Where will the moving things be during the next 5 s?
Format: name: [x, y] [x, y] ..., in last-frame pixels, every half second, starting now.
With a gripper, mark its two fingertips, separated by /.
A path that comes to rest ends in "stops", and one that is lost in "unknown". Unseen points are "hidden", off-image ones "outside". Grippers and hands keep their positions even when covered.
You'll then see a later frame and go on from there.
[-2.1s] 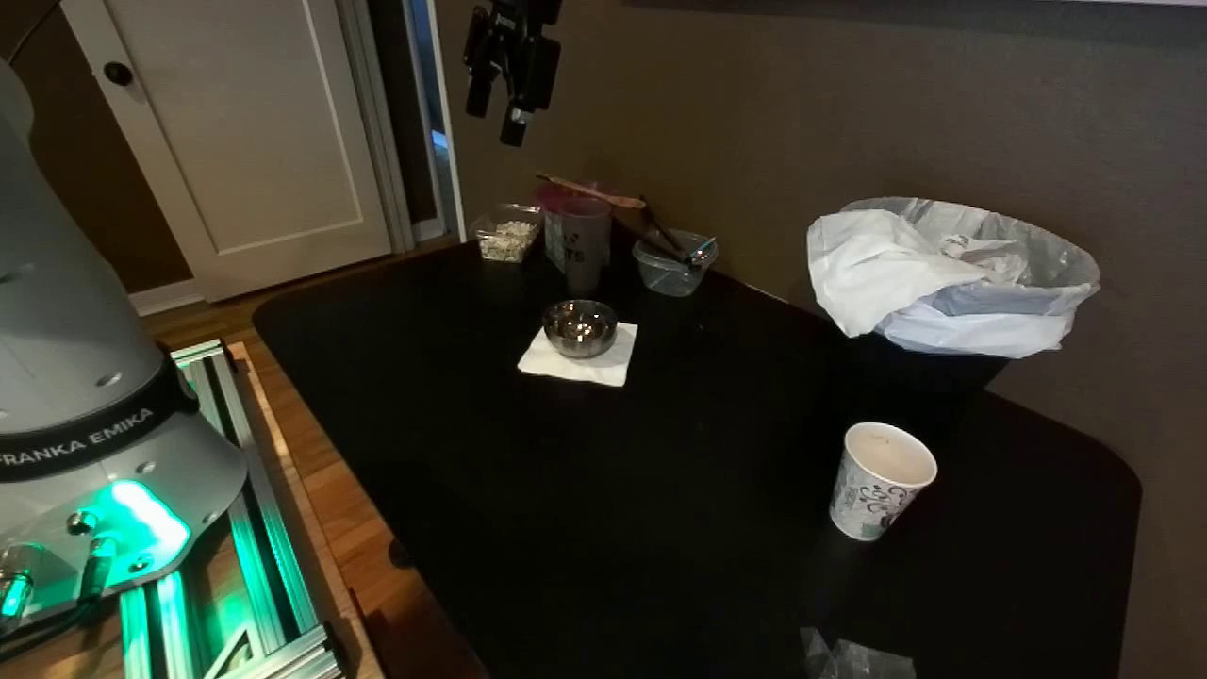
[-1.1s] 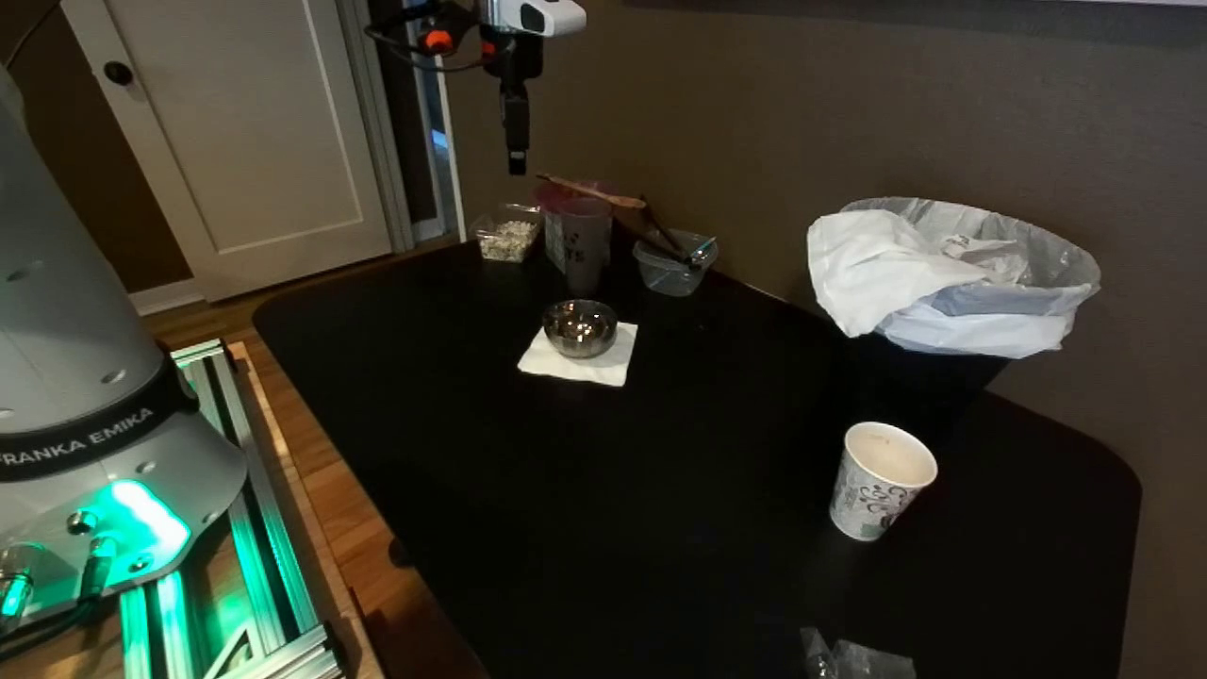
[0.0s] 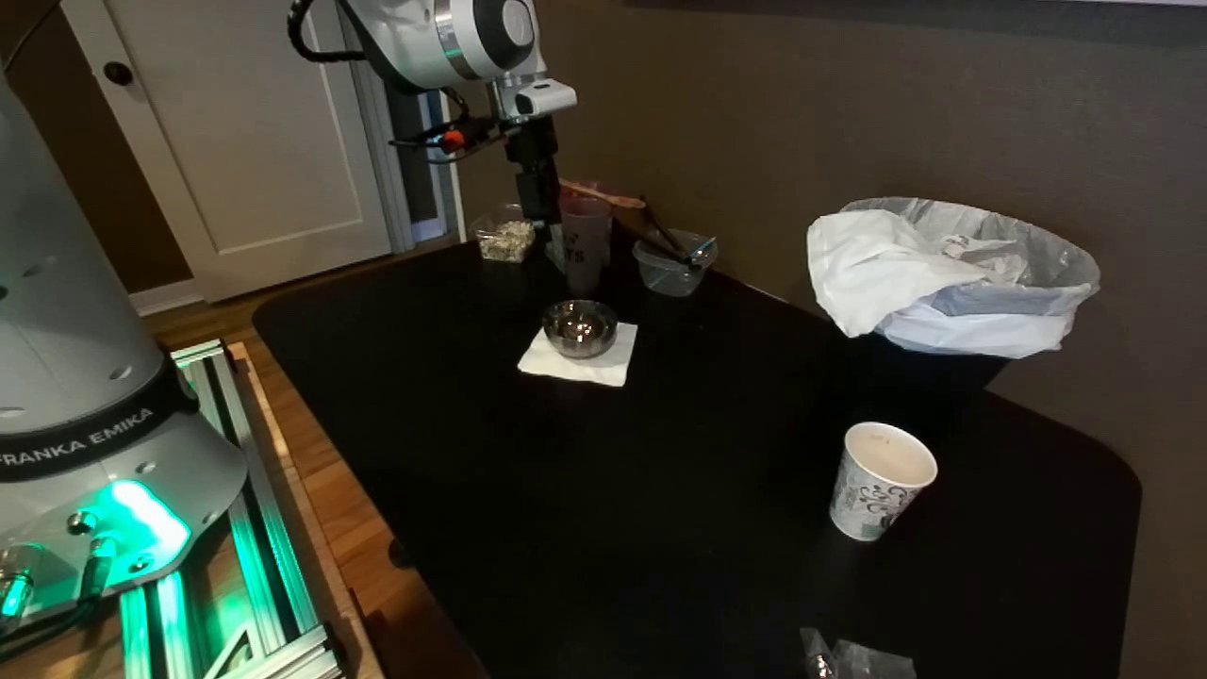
gripper: [547, 241]/[556, 223] [536, 249]/[541, 233] [534, 264]/[533, 250] [563, 270]/[559, 262] [574, 284]/[569, 276] [574, 295]/[570, 288] [577, 297]/[573, 290] [581, 299]/[578, 293] [580, 305]/[578, 299] stops

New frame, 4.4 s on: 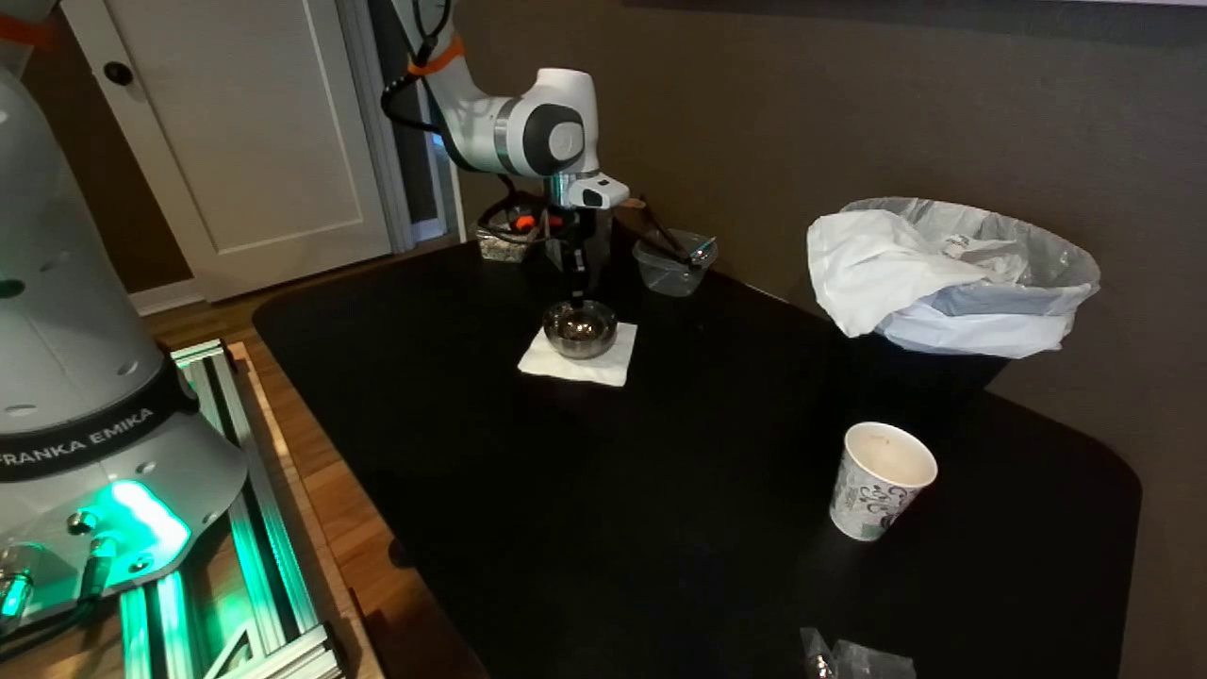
small metal bowl: [579, 328] [579, 328] [579, 328] [579, 328] [579, 328] [577, 326] [577, 326] [565, 325] [548, 297] [539, 272] [526, 243]
gripper: [577, 306]/[576, 303] [576, 304]/[575, 303] [574, 307]/[573, 304] [574, 306]/[573, 305] [574, 305]/[573, 305] [572, 304]/[572, 303] [573, 304]/[572, 304] [560, 303]/[559, 303] [541, 276]/[541, 276] [534, 252]/[533, 252] [520, 224]/[520, 224]

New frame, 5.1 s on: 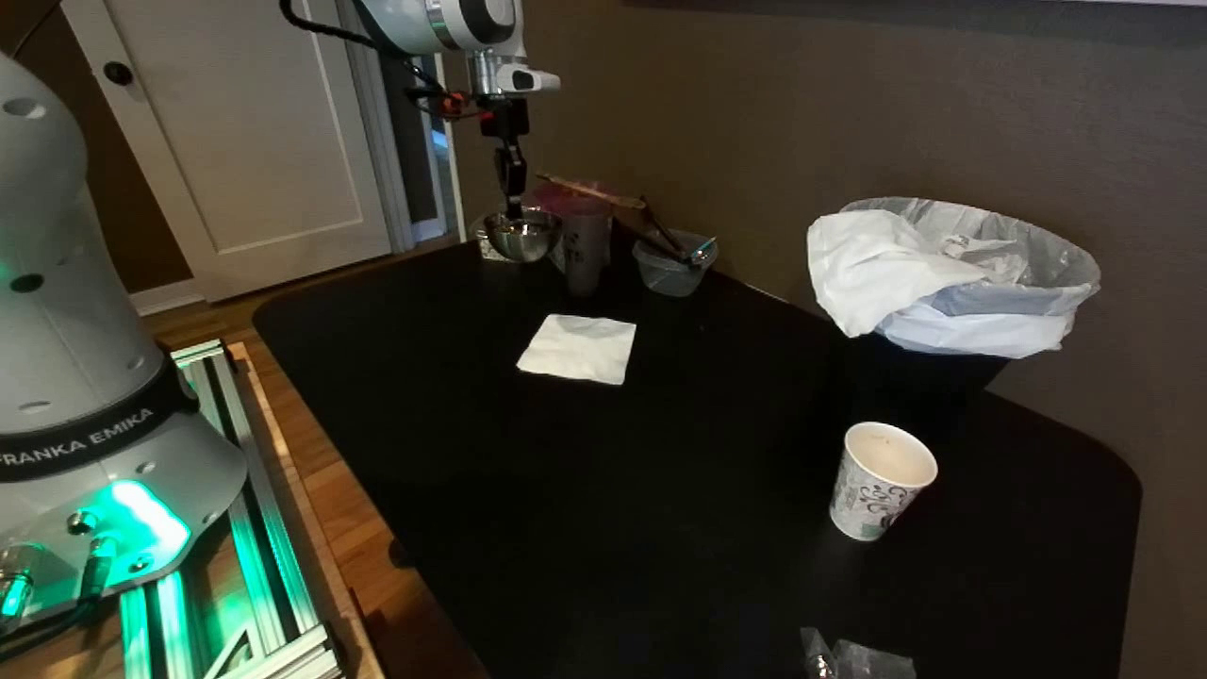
small metal bowl: [522, 236] [518, 205] [522, 185] [532, 174] [538, 165] [540, 161] [542, 160] [544, 160] [547, 159] stops
gripper: [517, 217]/[517, 216] [509, 186]/[509, 186] [512, 166]/[512, 166] [521, 158]/[521, 158] [527, 145]/[526, 145] [528, 144]/[527, 144] [528, 145]/[528, 144] [531, 145]/[531, 145] [530, 141]/[530, 140] stops

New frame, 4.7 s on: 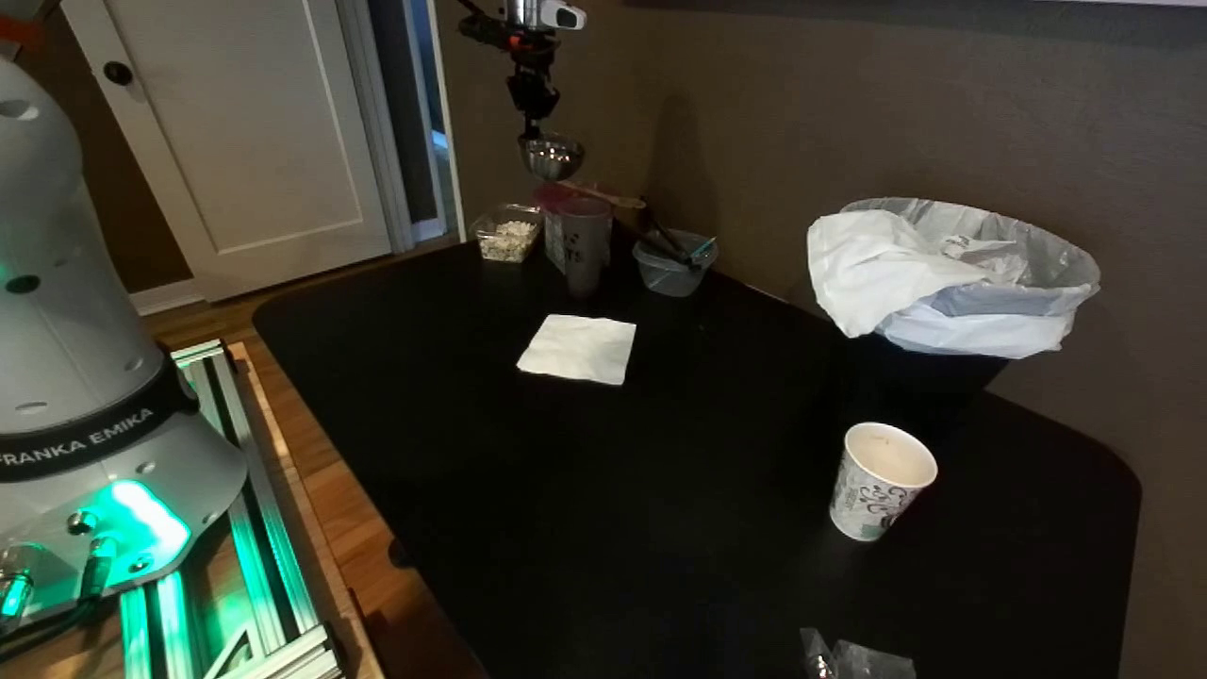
gripper: [535, 138]/[534, 137] [540, 137]/[539, 136] [546, 135]/[545, 134] [552, 133]/[552, 133] [555, 133]/[554, 133] [553, 132]/[552, 131] [553, 130]/[553, 129] stops

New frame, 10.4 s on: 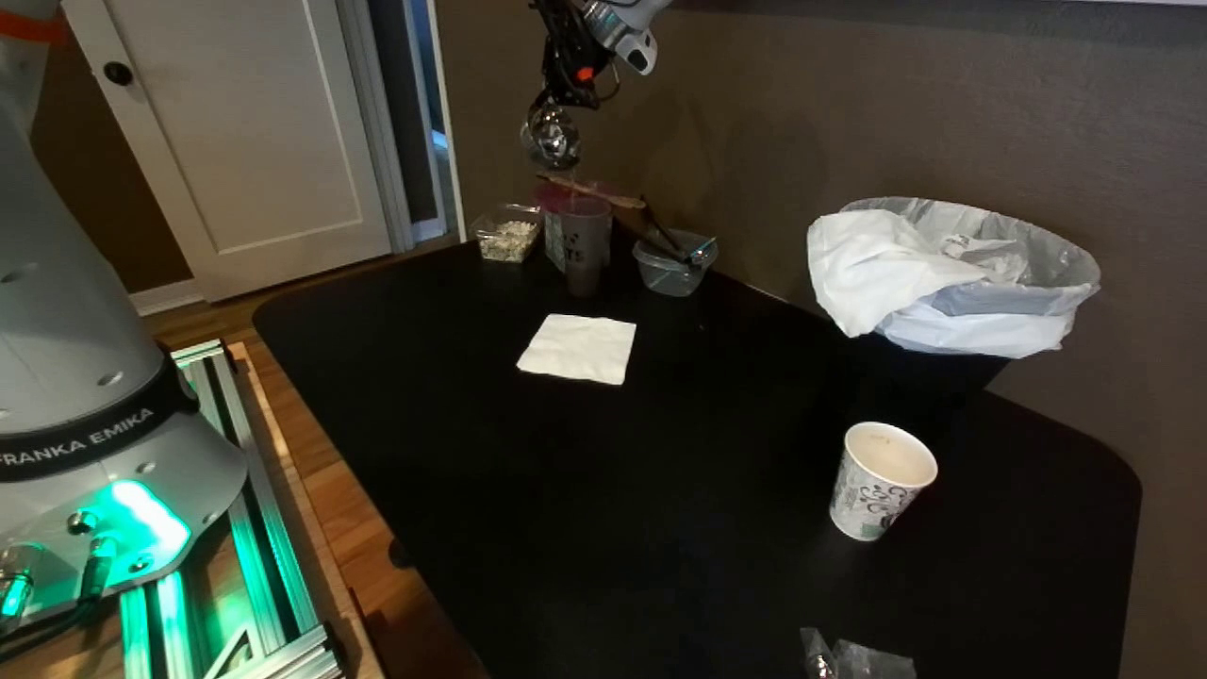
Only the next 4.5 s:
small metal bowl: [549, 141] [549, 139] [550, 137] [553, 136] [559, 139] [561, 138] [559, 134] [557, 130] [558, 123] [561, 117]
gripper: [542, 108]/[541, 107] [543, 105]/[543, 104] [543, 105]/[543, 104] [547, 106]/[546, 105] [556, 108]/[556, 107] [555, 106]/[555, 105] [561, 101]/[561, 100] [557, 97]/[557, 95] [562, 90]/[562, 89] [570, 83]/[570, 81]

